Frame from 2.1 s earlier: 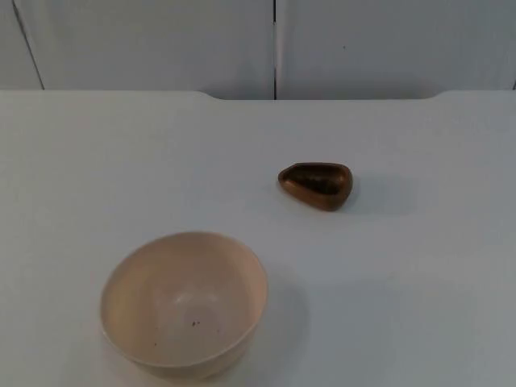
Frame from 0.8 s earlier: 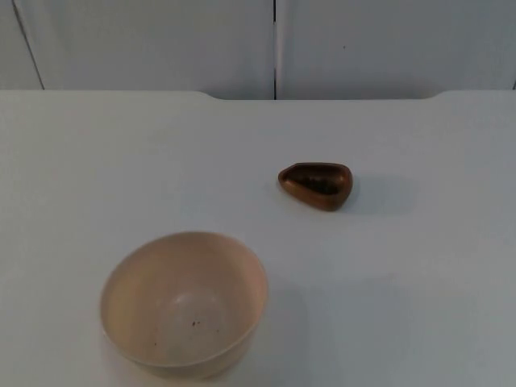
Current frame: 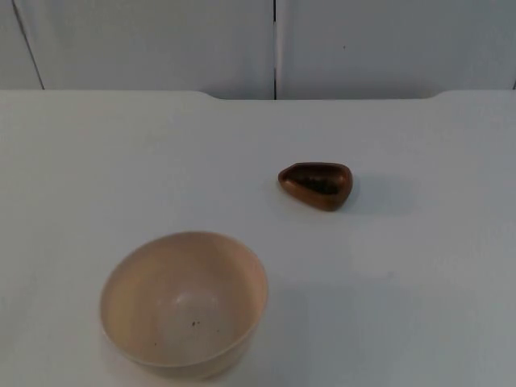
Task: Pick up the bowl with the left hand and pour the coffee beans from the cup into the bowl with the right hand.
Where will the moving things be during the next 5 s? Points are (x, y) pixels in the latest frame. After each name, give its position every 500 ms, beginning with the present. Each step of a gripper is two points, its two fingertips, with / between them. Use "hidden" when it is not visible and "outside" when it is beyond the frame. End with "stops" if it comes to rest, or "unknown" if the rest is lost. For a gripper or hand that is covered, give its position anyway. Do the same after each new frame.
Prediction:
beige plastic bowl: (184, 305) (184, 305) (184, 305) (184, 305) (184, 305) (184, 305) (184, 305) (181, 303) (168, 296) (156, 241) (171, 190)
robot's left gripper: outside outside/(8, 71) (29, 154)/(114, 145) (57, 222)/(137, 217) (63, 259)/(141, 253) (87, 293)/(158, 291) (60, 295)/(129, 283) (66, 313)/(131, 300) (98, 304)/(108, 301) (96, 253)/(97, 252) (105, 181)/(107, 181)

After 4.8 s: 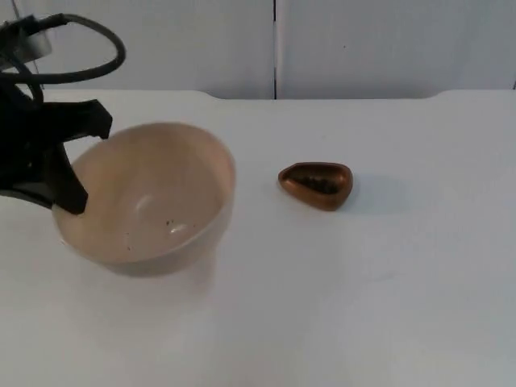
beige plastic bowl: (145, 199) (210, 177) (202, 187) (194, 196) (186, 206) (186, 204) (186, 203) (190, 204) stops
robot's left gripper: (78, 207)/(79, 207) (138, 171)/(139, 171) (155, 181)/(156, 181) (127, 212)/(128, 212) (110, 205)/(112, 205) (109, 203)/(110, 203) (110, 204)/(111, 203) (112, 206)/(114, 206) stops
robot's right gripper: outside outside outside outside outside outside (511, 61)/outside (390, 43)/(466, 52) (363, 92)/(438, 100) (319, 124)/(388, 137) (325, 156)/(392, 167)

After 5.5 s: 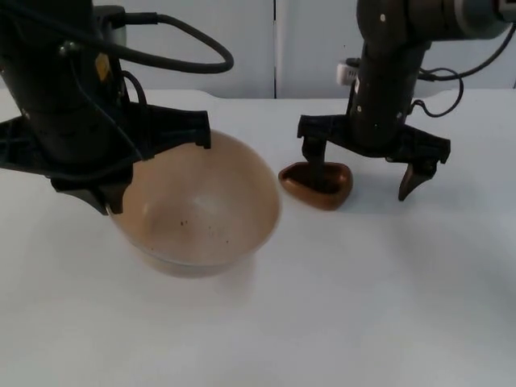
beige plastic bowl: (193, 202) (198, 202) (198, 202) (199, 201) (200, 201) (200, 201) (200, 200) (203, 198) stops
brown wooden cup: (317, 185) (317, 185) (317, 185) (318, 185) (320, 183) (329, 173) (337, 156) (349, 106) (358, 28) (351, 21) (329, 26)
dark coffee beans: (319, 185) (319, 185) (319, 185) (320, 185) (321, 183) (329, 173) (337, 156) (348, 108) (357, 28) (350, 21) (327, 27)
robot's left gripper: (115, 206)/(117, 206) (120, 208)/(122, 208) (121, 207)/(122, 207) (121, 207)/(122, 207) (122, 207)/(123, 207) (122, 207)/(123, 207) (123, 206)/(125, 206) (125, 205)/(126, 205) stops
robot's right gripper: (324, 183)/(386, 197) (328, 196)/(380, 209) (329, 197)/(363, 206) (337, 198)/(348, 201) (344, 196)/(350, 197) (353, 181)/(360, 182) (364, 162)/(371, 162) (376, 106)/(383, 105) (392, 27)/(399, 27) (384, 25)/(392, 24) (354, 31)/(362, 30)

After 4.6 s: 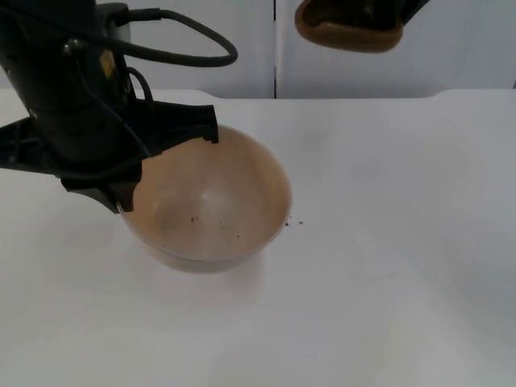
brown wooden cup: (350, 19) (318, 28) (276, 35) (270, 19) (254, 4) (222, 2) hidden hidden hidden hidden hidden
dark coffee beans: (348, 19) (317, 31) (274, 42) (266, 28) (238, 13) hidden hidden hidden (219, 164) (220, 225) (216, 249)
robot's right gripper: (384, 25)/(392, 25) (345, 32)/(352, 31) (301, 28)/(308, 24) outside outside outside outside outside outside outside outside

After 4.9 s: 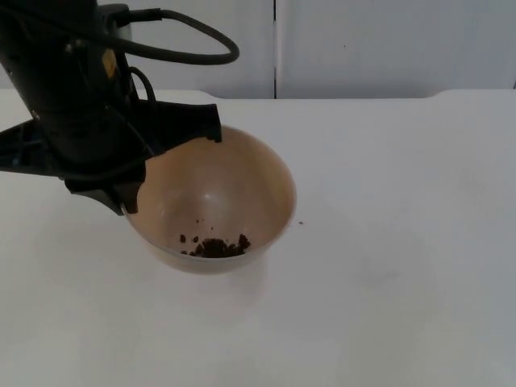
beige plastic bowl: (209, 198) (210, 199) (210, 198) (209, 197) (205, 190) (228, 190) (238, 237) (243, 252) (237, 251) stops
brown wooden cup: hidden hidden hidden (287, 5) (329, 28) (358, 41) (343, 101) (356, 143) (373, 178) (393, 193) (402, 193)
dark coffee beans: (216, 248) (217, 249) (218, 248) (217, 246) (213, 241) (240, 240) (247, 283) (251, 296) (244, 295) (240, 294) (247, 294)
robot's left gripper: (130, 206)/(132, 206) (131, 207)/(132, 206) (131, 206)/(133, 206) (131, 206)/(132, 206) (124, 196)/(126, 196) (164, 189)/(165, 189) (172, 242)/(173, 242) (178, 258)/(179, 258) (174, 251)/(175, 251) (172, 249)/(173, 249) (164, 247)/(183, 247)
robot's right gripper: outside outside outside outside (363, 13)/(369, 8) (390, 26)/(396, 24) (366, 98)/(372, 95) (377, 145)/(382, 143) (388, 187)/(393, 185) (417, 192)/(422, 191) (422, 191)/(427, 189)

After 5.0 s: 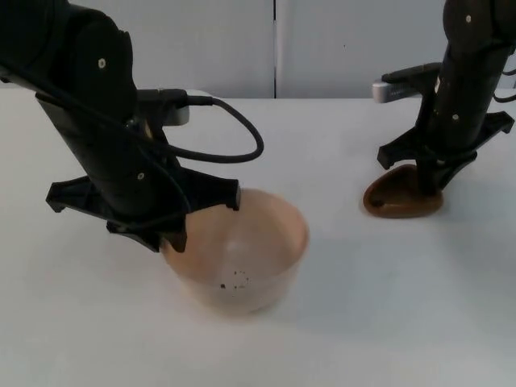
dark coffee beans: (247, 294) (258, 284) stops
robot's left gripper: (164, 247)/(183, 247) (142, 242)/(206, 242) (132, 130)/(202, 126) (64, 31)/(149, 26) outside outside outside outside outside outside outside
robot's right gripper: (422, 191)/(427, 189) (407, 195)/(441, 185) (431, 104)/(470, 95) outside outside outside outside outside outside outside outside

